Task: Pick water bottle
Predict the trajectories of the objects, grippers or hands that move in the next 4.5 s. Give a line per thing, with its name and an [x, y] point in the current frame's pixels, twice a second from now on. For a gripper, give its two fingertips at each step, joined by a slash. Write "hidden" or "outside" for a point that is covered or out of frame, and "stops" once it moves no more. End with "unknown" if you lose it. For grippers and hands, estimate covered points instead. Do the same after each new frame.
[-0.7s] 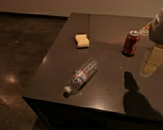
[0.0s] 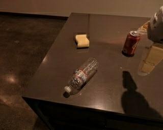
clear plastic water bottle: [82, 75] [82, 75] [82, 75] [82, 75] [82, 75] [82, 75] [82, 73] [82, 70] [83, 66] [84, 59]
robot gripper: [137, 32]/[141, 74] [119, 33]/[129, 74] [102, 34]/[117, 73] [85, 38]/[107, 75] [73, 48]/[102, 80] [67, 56]/[99, 84] [68, 60]/[95, 82] [73, 62]/[91, 78] [77, 64]/[88, 73] [79, 56]/[89, 66]

